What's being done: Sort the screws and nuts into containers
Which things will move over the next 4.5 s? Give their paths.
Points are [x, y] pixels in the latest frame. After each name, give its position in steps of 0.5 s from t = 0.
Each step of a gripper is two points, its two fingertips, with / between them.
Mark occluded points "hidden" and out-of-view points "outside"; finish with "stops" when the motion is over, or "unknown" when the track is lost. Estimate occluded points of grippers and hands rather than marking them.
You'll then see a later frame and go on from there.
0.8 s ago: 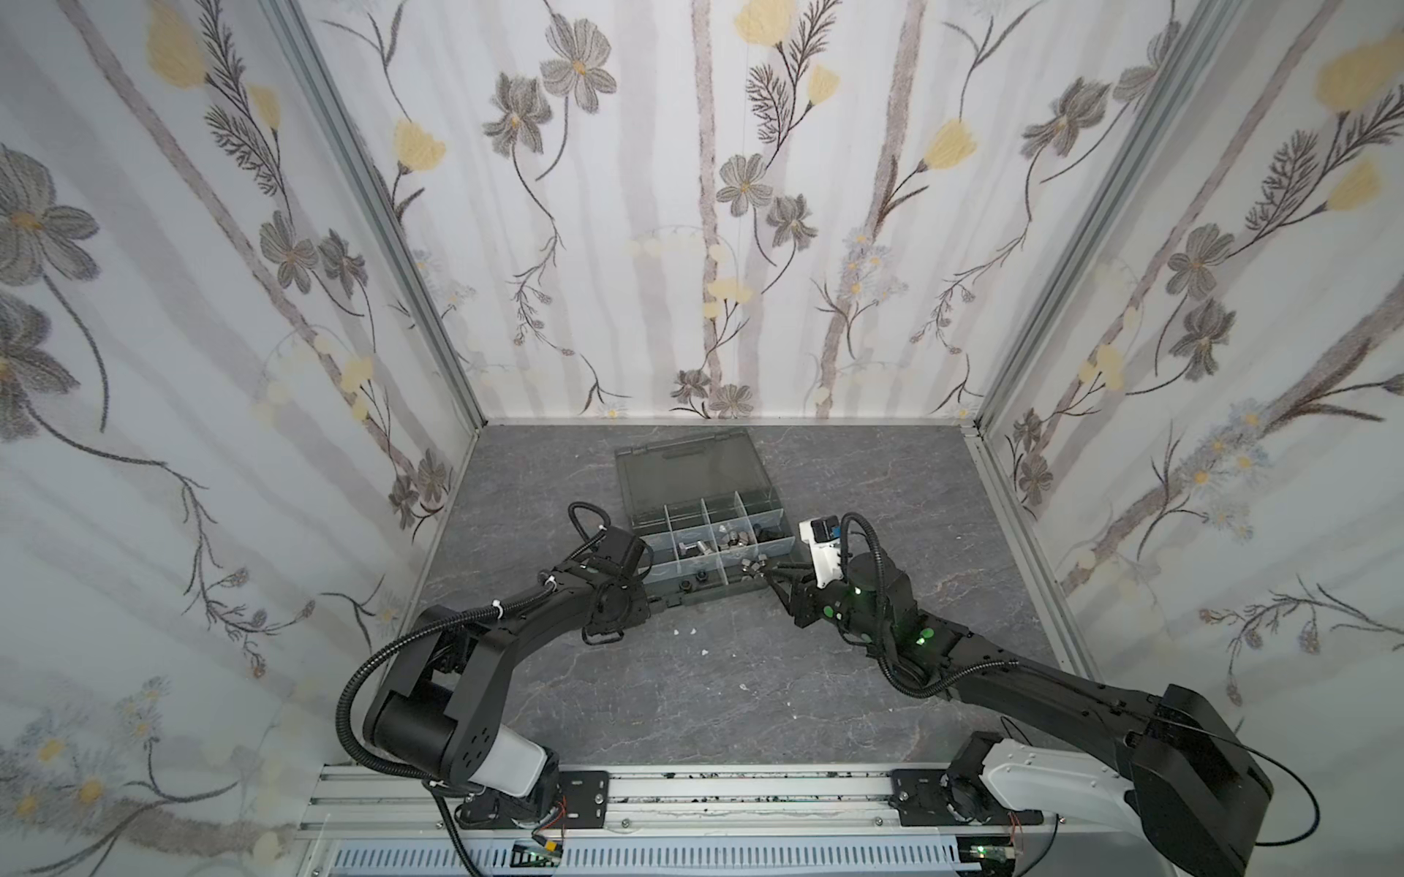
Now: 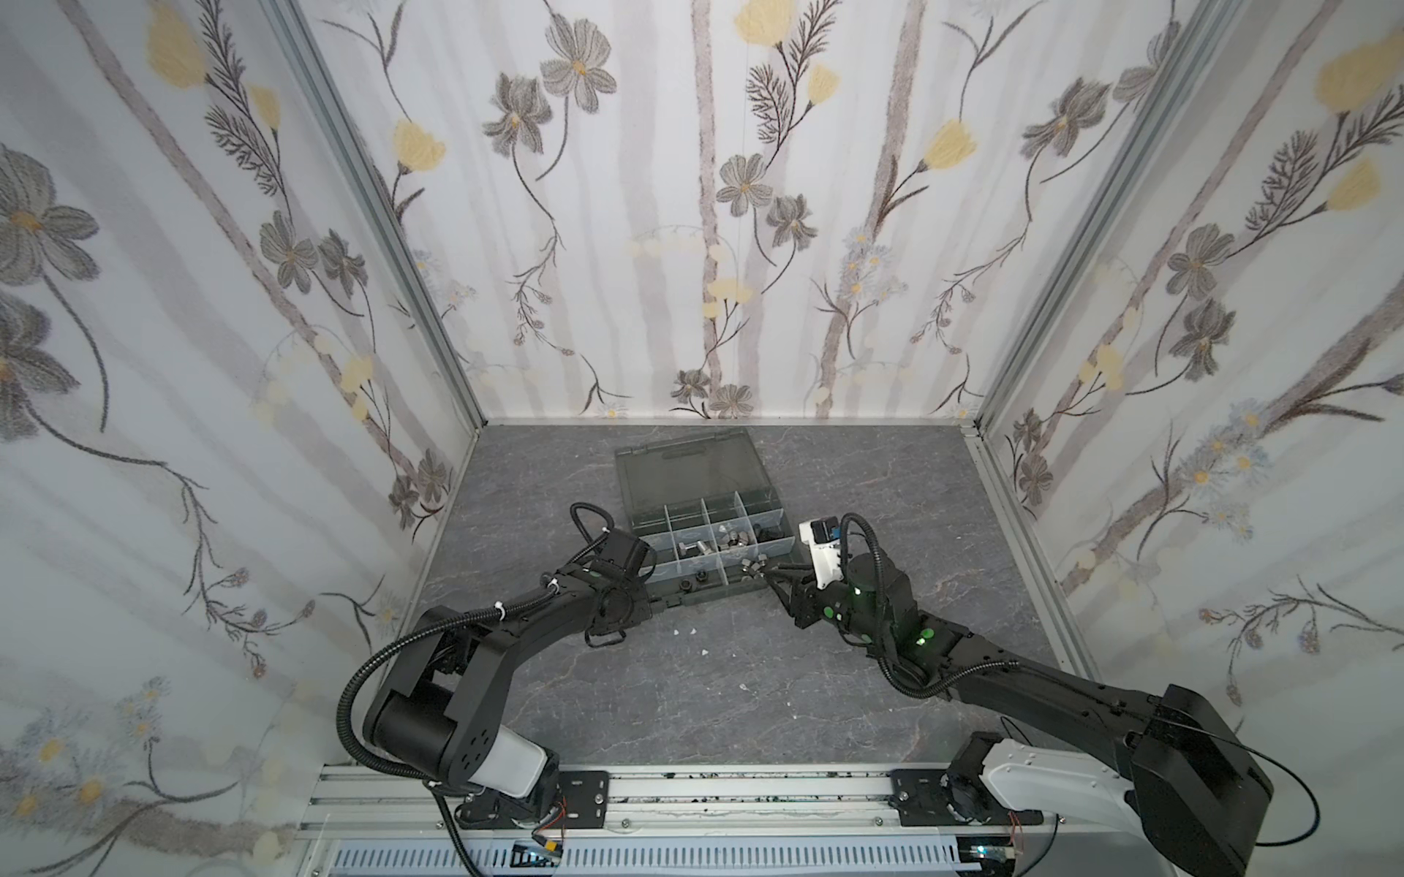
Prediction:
left gripper: [645, 610]/[638, 614] [652, 586]/[646, 589] [659, 562]/[653, 565] [662, 551]/[654, 554] [657, 547]/[638, 541] [606, 535]/[570, 548] [569, 529]/[516, 550] [575, 528]/[518, 544] stops
right gripper: [759, 570]/[768, 561] [760, 572]/[769, 563] [761, 574]/[770, 565] [763, 582]/[776, 569] [790, 572]/[816, 562] [856, 550]/[906, 553] [905, 541]/[963, 549] [926, 548]/[992, 563] [919, 542]/[981, 550] [921, 526]/[985, 537]

